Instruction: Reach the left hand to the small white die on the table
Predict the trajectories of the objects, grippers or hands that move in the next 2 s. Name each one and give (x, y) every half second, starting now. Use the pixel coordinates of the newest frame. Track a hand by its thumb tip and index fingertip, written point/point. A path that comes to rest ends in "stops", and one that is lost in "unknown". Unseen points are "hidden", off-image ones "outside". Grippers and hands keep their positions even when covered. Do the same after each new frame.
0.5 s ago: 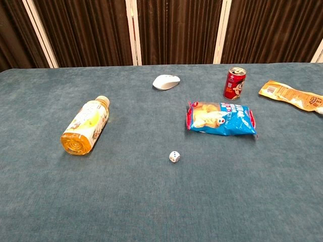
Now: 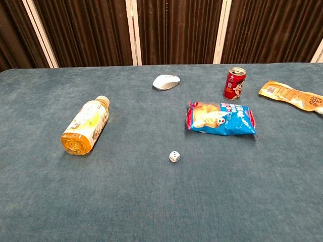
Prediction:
left robot hand: outside (57, 143)/(97, 100) (140, 159)/(173, 144) (150, 166)/(179, 152) (140, 177)/(172, 160)

